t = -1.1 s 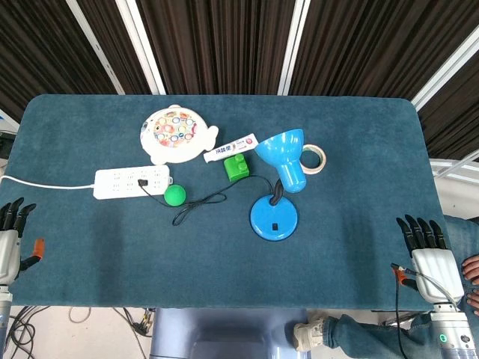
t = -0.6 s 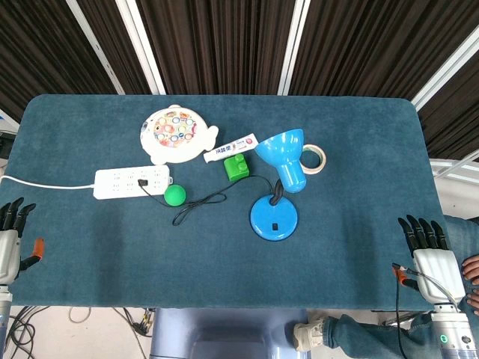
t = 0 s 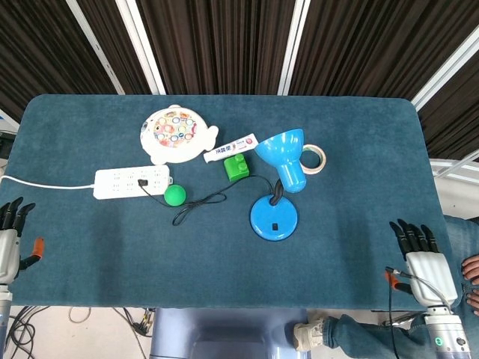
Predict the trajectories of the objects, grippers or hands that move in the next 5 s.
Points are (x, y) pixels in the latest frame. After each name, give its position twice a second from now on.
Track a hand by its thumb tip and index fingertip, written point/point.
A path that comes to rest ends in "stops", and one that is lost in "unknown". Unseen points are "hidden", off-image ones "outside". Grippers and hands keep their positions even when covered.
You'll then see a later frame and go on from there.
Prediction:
right robot hand: (387, 271)/(390, 222) (349, 259)/(341, 216) (307, 261)/(297, 223) (294, 261)/(283, 224) (290, 260)/(278, 224) (288, 263)/(274, 225) (287, 265)/(274, 226) (287, 266)/(274, 227) (308, 264)/(296, 224) (359, 267)/(355, 221) (391, 267)/(395, 220)

